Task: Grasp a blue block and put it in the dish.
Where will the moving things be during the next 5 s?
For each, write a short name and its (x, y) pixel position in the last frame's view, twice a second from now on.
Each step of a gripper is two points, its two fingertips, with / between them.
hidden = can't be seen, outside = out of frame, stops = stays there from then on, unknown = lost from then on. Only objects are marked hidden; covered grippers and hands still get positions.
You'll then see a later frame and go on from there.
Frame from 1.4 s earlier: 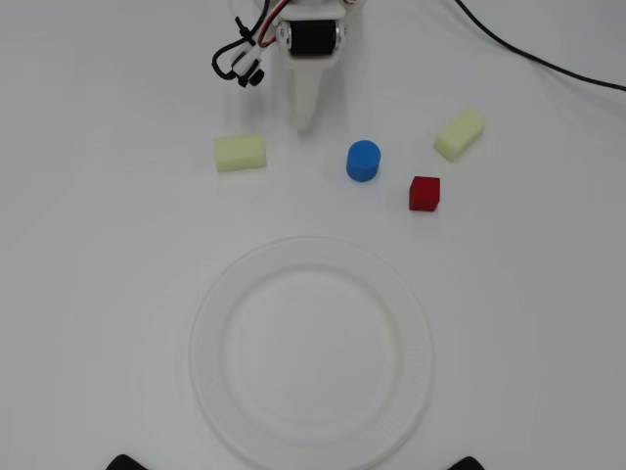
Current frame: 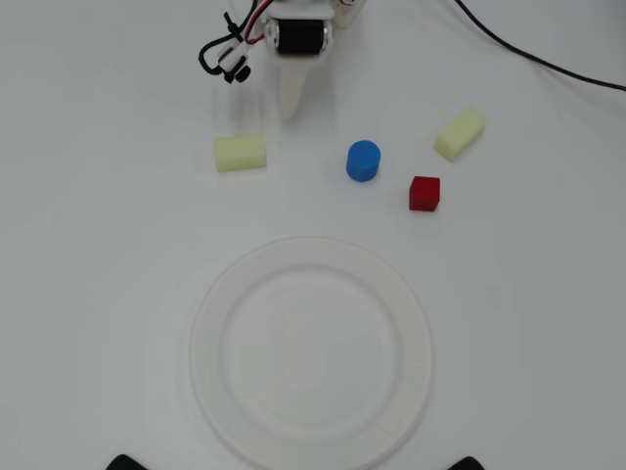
blue cylindrical block: (363, 161) (363, 161) (363, 161) (362, 159) (360, 155) (358, 152) (295, 173) (276, 259) (284, 294) (286, 324) (286, 331)
white robot gripper: (287, 120)/(287, 117) (327, 140)/(324, 118) (355, 169)/(350, 130) (362, 191)/(356, 147) (361, 183)/(356, 147) (361, 174)/(356, 147) (295, 197)/(295, 173) (274, 284)/(276, 259) (283, 320)/(284, 293) (290, 319)/(290, 285) (292, 201)/(292, 168)

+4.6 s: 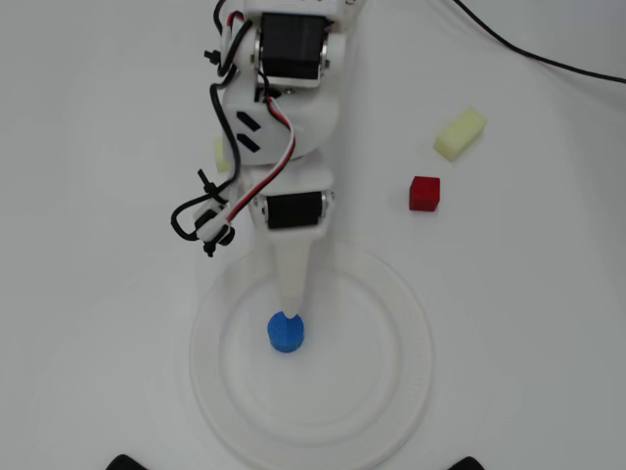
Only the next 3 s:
white robot gripper: (291, 317)/(291, 282) (292, 171)/(292, 140) (311, 160)/(306, 131) (306, 142)/(303, 127) (303, 128)/(301, 124) (305, 133)/(302, 125) (307, 137)/(303, 126)

